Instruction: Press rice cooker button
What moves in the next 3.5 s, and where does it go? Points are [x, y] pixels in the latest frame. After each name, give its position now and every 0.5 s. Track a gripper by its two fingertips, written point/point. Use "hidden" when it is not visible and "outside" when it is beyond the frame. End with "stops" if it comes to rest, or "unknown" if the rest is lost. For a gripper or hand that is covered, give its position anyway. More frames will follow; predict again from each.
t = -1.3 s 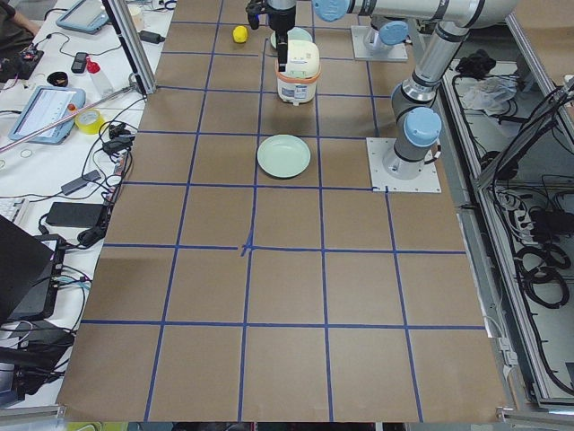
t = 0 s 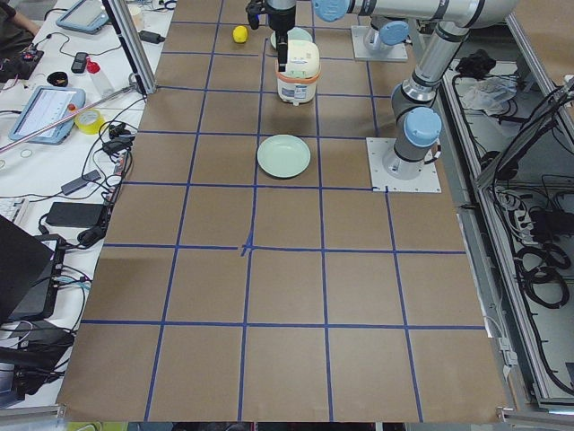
right gripper: outside outside [294, 34]/[294, 33] [295, 38]/[295, 37] [296, 43]/[296, 42] [294, 33]/[294, 32] [292, 17]/[292, 16] outside

